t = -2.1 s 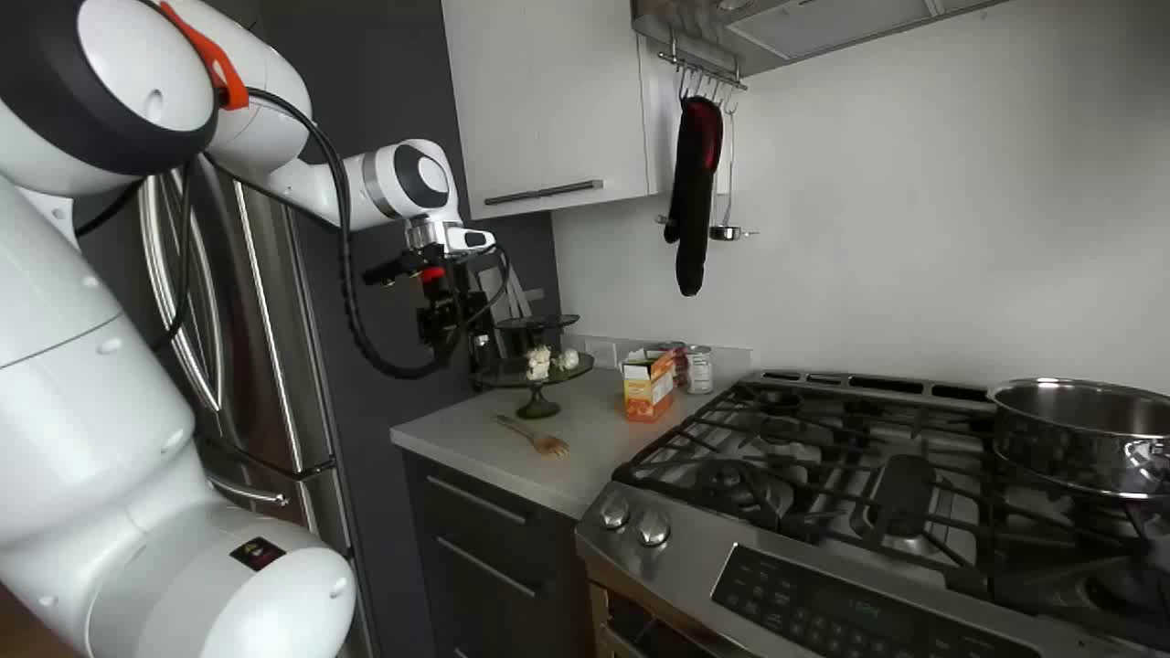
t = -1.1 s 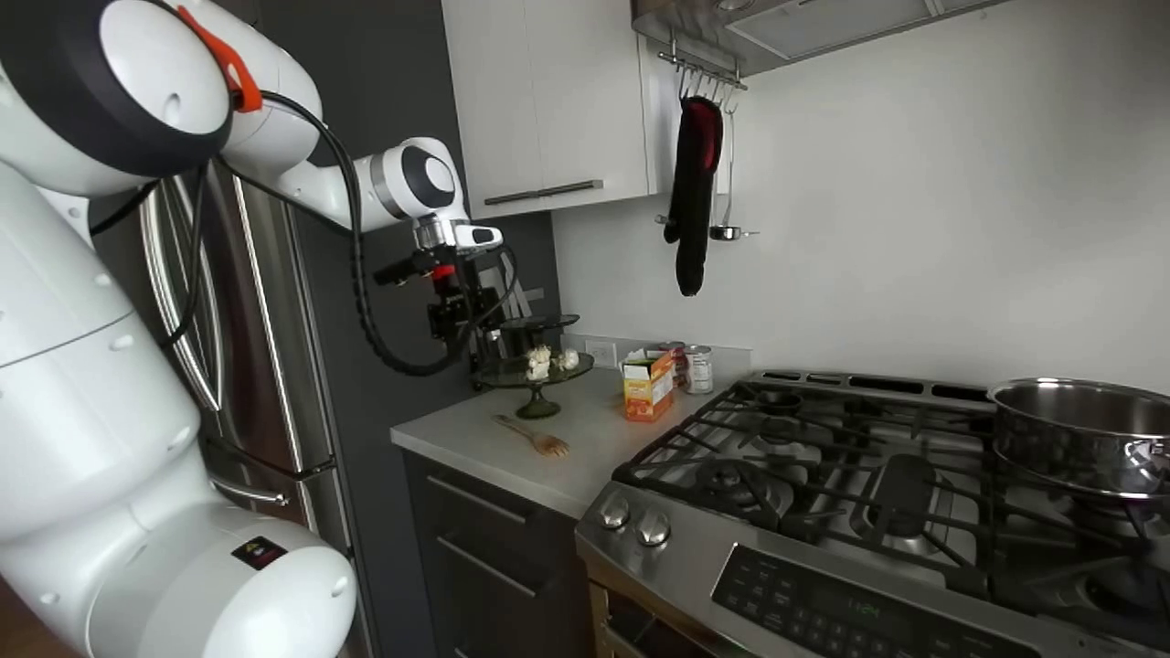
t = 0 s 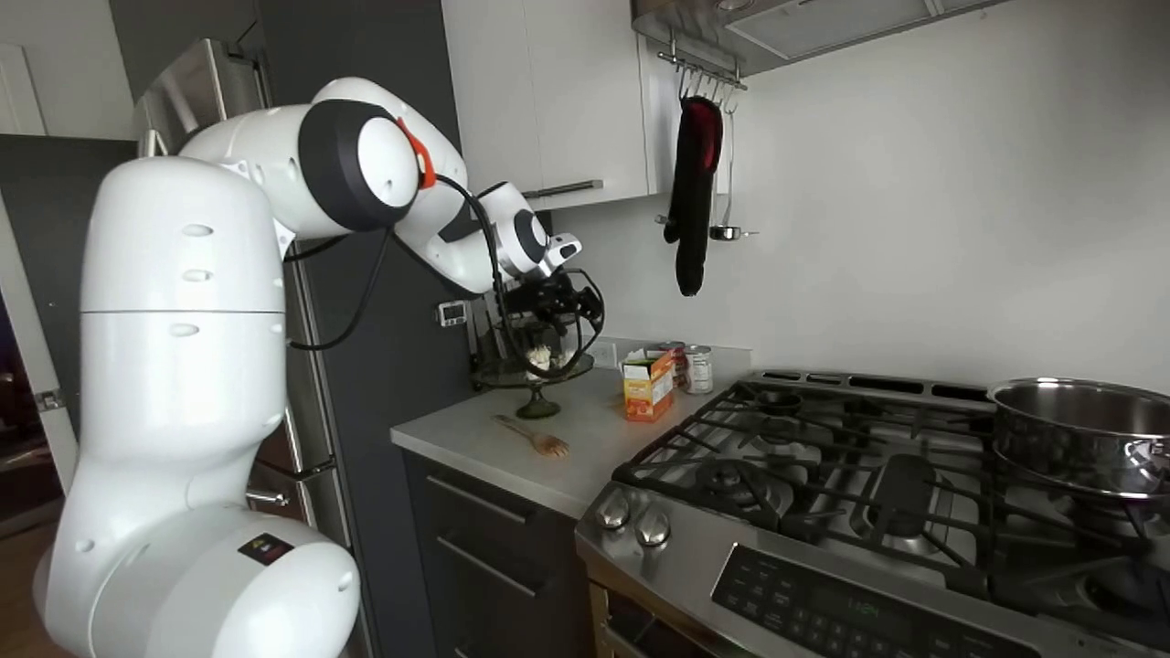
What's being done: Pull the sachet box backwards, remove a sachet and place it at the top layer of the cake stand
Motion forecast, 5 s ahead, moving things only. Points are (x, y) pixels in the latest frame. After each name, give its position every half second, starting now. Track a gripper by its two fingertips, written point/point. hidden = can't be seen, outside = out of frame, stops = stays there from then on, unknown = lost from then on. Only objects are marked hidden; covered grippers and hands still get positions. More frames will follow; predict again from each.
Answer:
orange cardboard sachet box: (649, 386) (649, 386) (649, 386) (649, 386) (649, 386) (649, 386) (643, 389) (627, 398) (611, 408) (602, 416) (605, 422)
gripper: (600, 330)/(567, 334) (612, 327)/(580, 333) (613, 332)/(581, 337) (625, 347)/(593, 353) (635, 351)/(606, 357) (634, 358)/(624, 360) (632, 360)/(631, 360) (625, 365)/(624, 365) (604, 374)/(604, 374) (589, 386)/(588, 386) (590, 391)/(590, 391)

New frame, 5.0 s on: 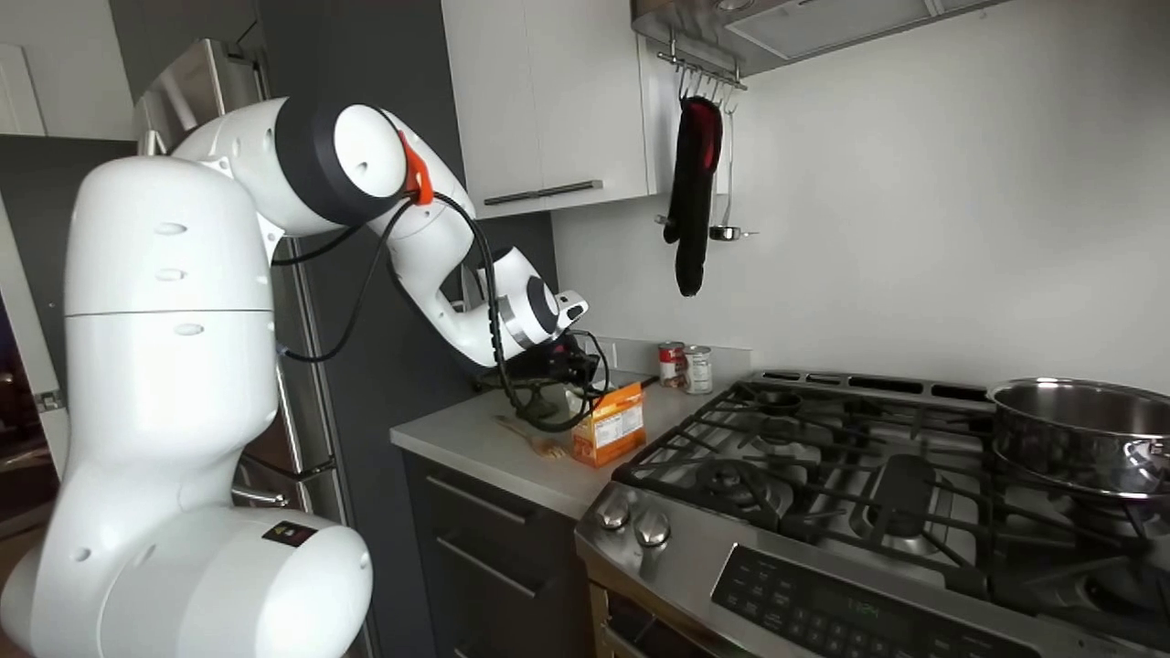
gripper: (590, 391)/(590, 391) (586, 398)/(573, 398) (587, 370)/(556, 365) (562, 376)/(536, 361) (557, 387)/(538, 370) (563, 392)/(546, 375) (575, 407)/(562, 388) (577, 412)/(570, 393) (577, 413)/(575, 399) (579, 403)/(578, 398) (583, 389)/(583, 389)

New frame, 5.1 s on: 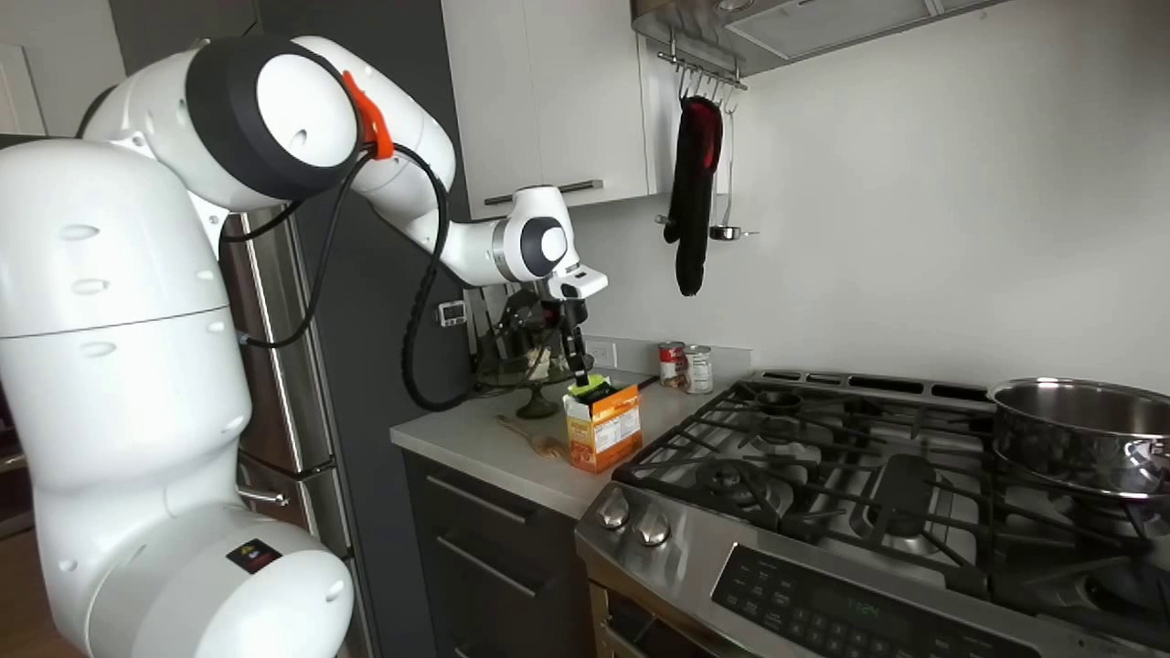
green and black sachet: (590, 393) (596, 360) (601, 327) (551, 294) (532, 292) (513, 287) (521, 297) (531, 307) (541, 318) stops
gripper: (586, 385)/(586, 384) (594, 350)/(594, 350) (593, 321)/(593, 321) (544, 292)/(544, 291) (531, 292)/(531, 292) (504, 281)/(503, 281) (505, 295)/(505, 295) (517, 308)/(516, 307) (526, 312)/(519, 305) (536, 292)/(513, 277) (509, 283)/(477, 273)

